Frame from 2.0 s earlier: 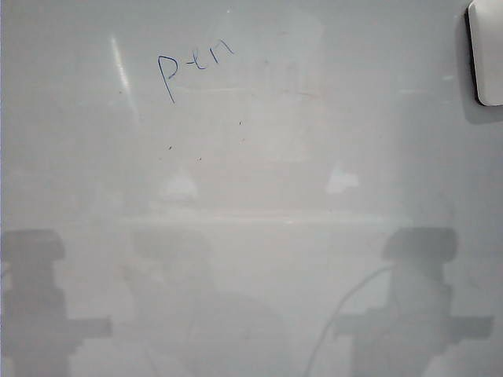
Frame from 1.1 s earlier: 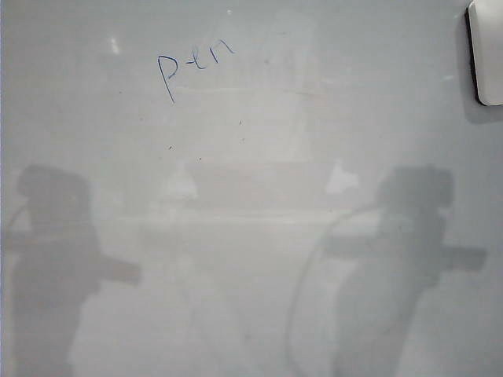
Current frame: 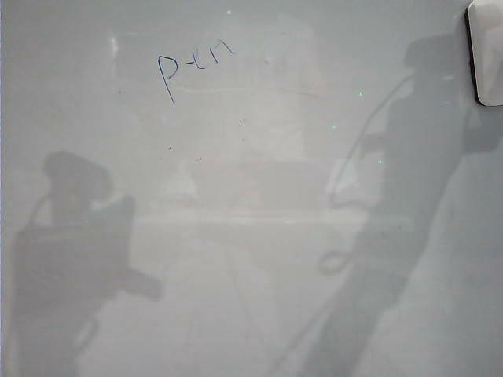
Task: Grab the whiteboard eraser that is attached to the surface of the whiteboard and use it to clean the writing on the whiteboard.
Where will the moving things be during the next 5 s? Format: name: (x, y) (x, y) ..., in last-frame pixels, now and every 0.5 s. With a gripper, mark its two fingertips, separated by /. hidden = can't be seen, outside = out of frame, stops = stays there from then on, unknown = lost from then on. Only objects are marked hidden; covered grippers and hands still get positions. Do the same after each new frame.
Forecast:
white whiteboard eraser: (499, 49) (495, 51) (456, 80) (446, 86) (446, 86) (446, 86) (446, 86) (446, 86) (446, 86) (446, 86) (437, 77)
black robot gripper: outside (482, 39)/(501, 38) (445, 34)/(491, 32) (435, 42)/(490, 38) (428, 79)/(487, 69) (417, 89)/(475, 75) (415, 91)/(477, 73) (421, 92)/(484, 73) (423, 88)/(486, 69) (424, 94)/(481, 77) (414, 85)/(469, 69)

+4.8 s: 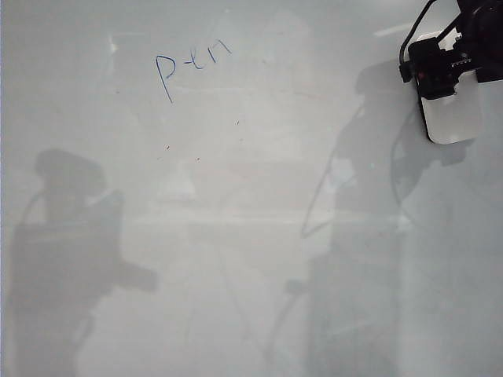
white whiteboard eraser: (446, 86) (423, 61) (338, 22) (253, 25) (202, 57) (176, 100) (249, 59) (424, 9) (501, 11) (500, 27) (500, 31)
black robot gripper: (424, 97)/(479, 81) (397, 65)/(454, 50) (312, 24)/(365, 16) (229, 34)/(274, 9) (181, 70)/(225, 40) (155, 117)/(196, 84) (228, 75)/(269, 41) outside (489, 20)/(501, 15) (468, 32)/(501, 24) outside

